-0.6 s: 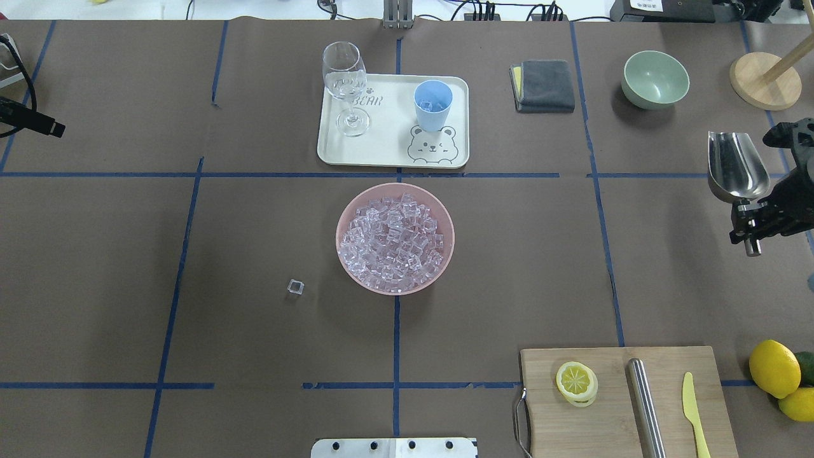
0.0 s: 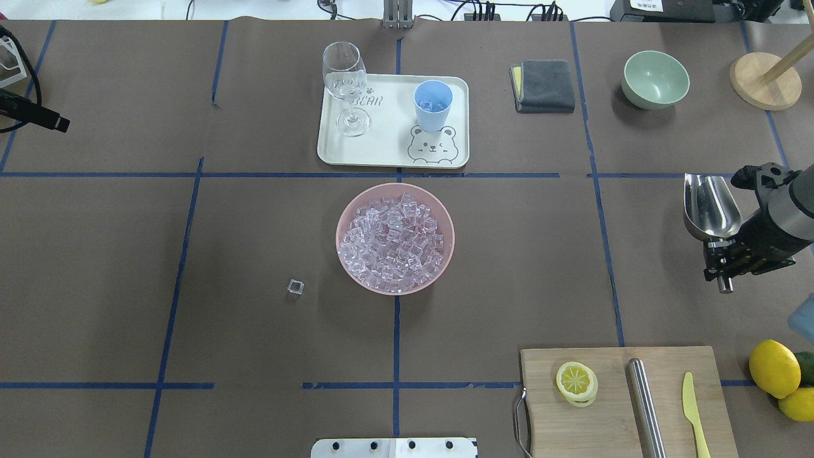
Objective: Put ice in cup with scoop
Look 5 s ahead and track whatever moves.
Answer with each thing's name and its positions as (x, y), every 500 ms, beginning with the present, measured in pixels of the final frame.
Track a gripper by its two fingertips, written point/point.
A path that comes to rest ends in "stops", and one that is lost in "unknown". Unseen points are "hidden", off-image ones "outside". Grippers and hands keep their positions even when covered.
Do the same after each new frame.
metal ice scoop: (712, 214) (700, 222) (688, 231) (678, 238) stops
robot's left gripper: (20, 109)/(64, 126) (20, 107)/(65, 124) (20, 106)/(65, 124) (21, 106)/(65, 124) (18, 109)/(64, 126) outside/(8, 113) outside outside outside outside outside
robot's right gripper: (705, 277)/(716, 278) (690, 293)/(701, 294) (680, 297)/(692, 298) (663, 291)/(710, 294) (694, 239)/(743, 242) (799, 201)/outside outside outside outside outside outside

